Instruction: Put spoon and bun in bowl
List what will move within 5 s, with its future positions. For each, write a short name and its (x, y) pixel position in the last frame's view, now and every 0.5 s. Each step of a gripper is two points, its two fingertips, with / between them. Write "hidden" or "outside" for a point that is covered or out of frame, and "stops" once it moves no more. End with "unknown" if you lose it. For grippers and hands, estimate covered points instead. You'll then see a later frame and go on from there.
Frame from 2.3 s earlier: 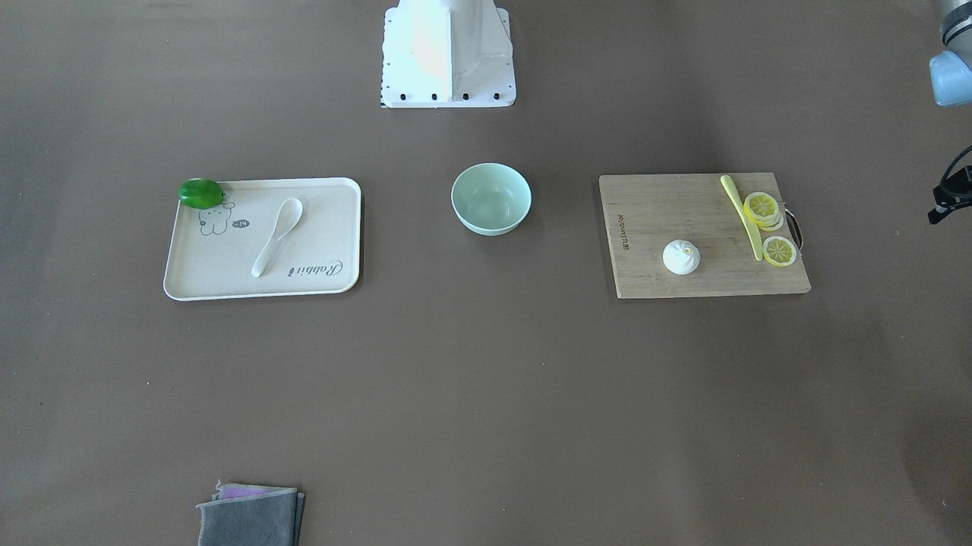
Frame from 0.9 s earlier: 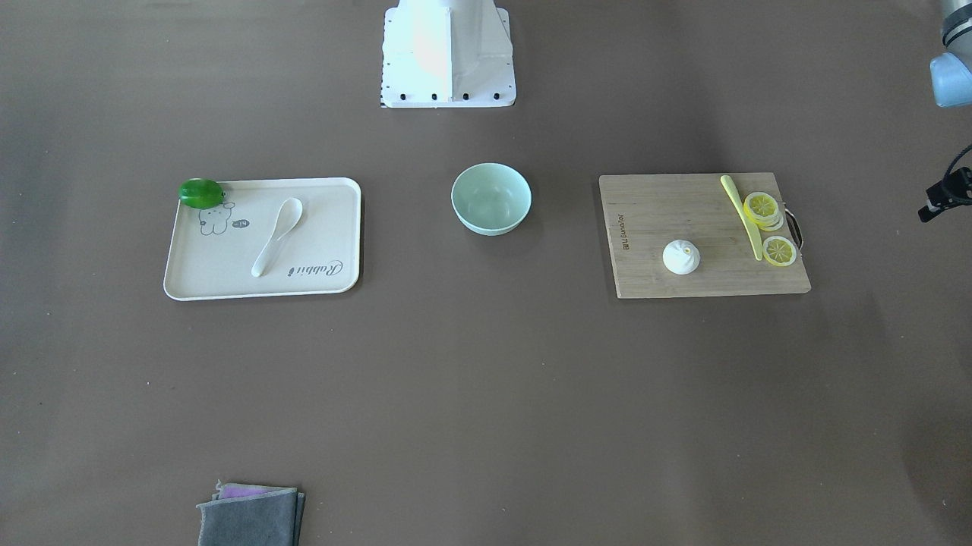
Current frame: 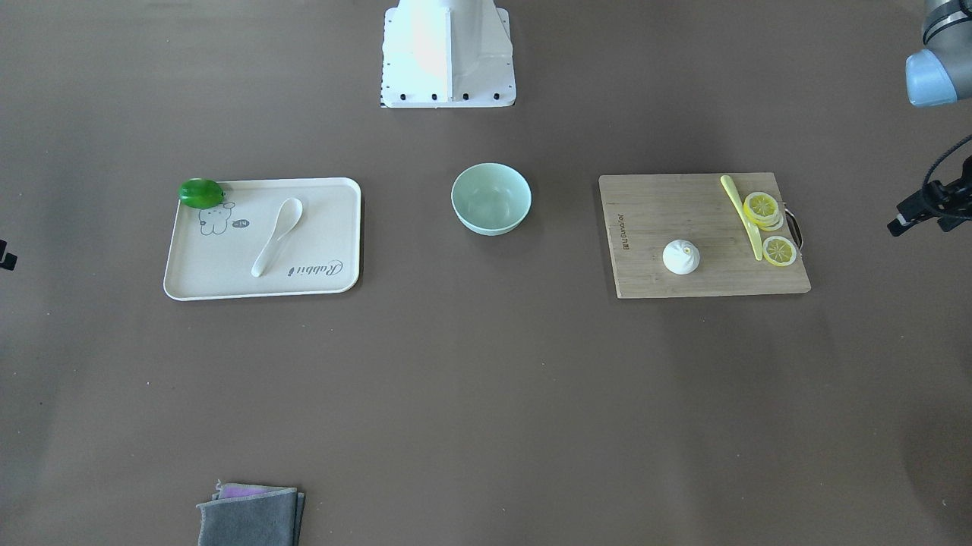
white spoon: (278, 235) (278, 235) (278, 235) (278, 235) (277, 234) (281, 233) (317, 228) (360, 221) (425, 205) (464, 190) (470, 199)
robot's left gripper: (942, 228)/(895, 231) (877, 241)/(833, 249) (849, 241)/(806, 248) (846, 241)/(802, 249) (845, 240)/(801, 247) (843, 237)/(799, 243) (801, 227)/(759, 234) (719, 213)/(677, 221) (710, 219)/(666, 225) (725, 229)/(680, 235) (723, 234)/(679, 241)
robot's right gripper: (13, 263)/outside (150, 260)/(98, 249) (226, 247)/(177, 232) (273, 247)/(230, 232) (284, 256)/(248, 243) (277, 251)/(268, 248) (302, 246)/(294, 242) (350, 242)/(343, 237) (420, 222)/(414, 216) (455, 206)/(449, 200) (459, 204)/(450, 197)

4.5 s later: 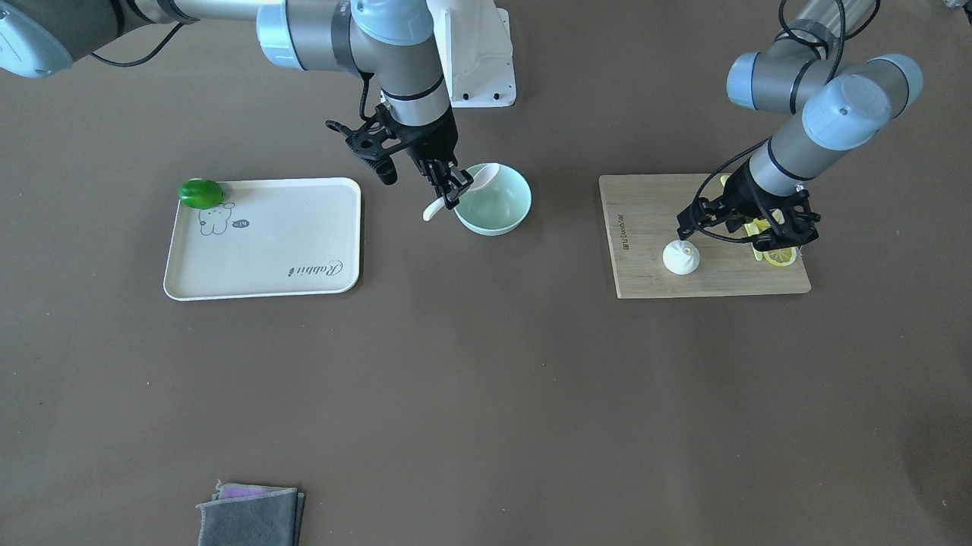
white spoon: (463, 190) (470, 198) (475, 206) stops
white bun: (680, 256) (680, 256) (680, 256) (678, 258) (655, 259) (614, 251) (557, 232) (501, 212) stops
robot's left gripper: (725, 229)/(680, 235) (724, 234)/(679, 240) (709, 246)/(666, 251) (695, 256)/(664, 260) (668, 259)/(661, 260) (581, 237)/(574, 239) (514, 202)/(509, 203) (538, 195)/(512, 202) (587, 204)/(542, 213) (712, 251)/(660, 252) (874, 268)/(817, 261)
robot's right gripper: (454, 206)/(448, 201) (458, 204)/(451, 198) (461, 219)/(427, 190) (436, 221)/(402, 191) (387, 233)/(352, 201) (327, 254)/(289, 222) (252, 269)/(208, 242) (194, 270)/(145, 247) (154, 280)/(102, 260) (71, 280)/(10, 268) outside

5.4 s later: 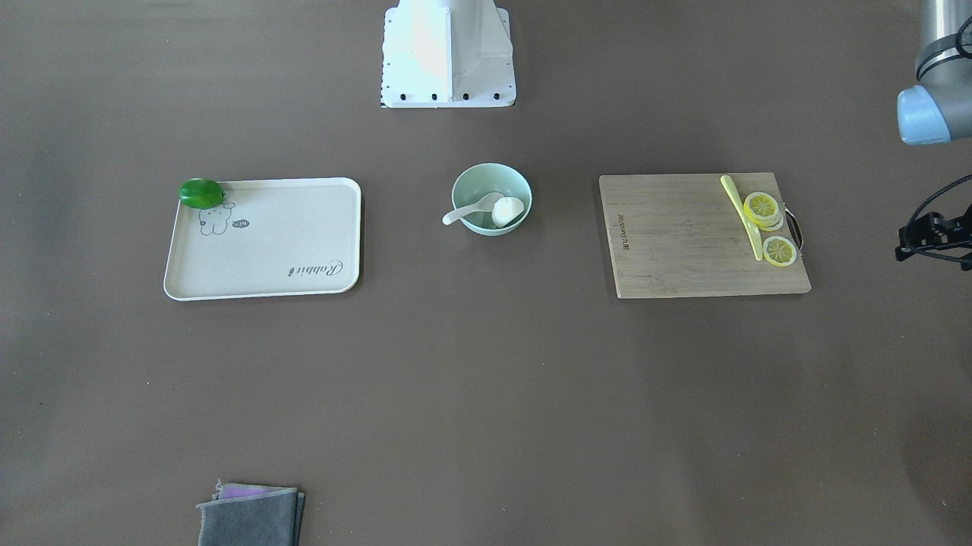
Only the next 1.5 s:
robot's left gripper: (968, 266)/(908, 256) outside/(938, 254) stops

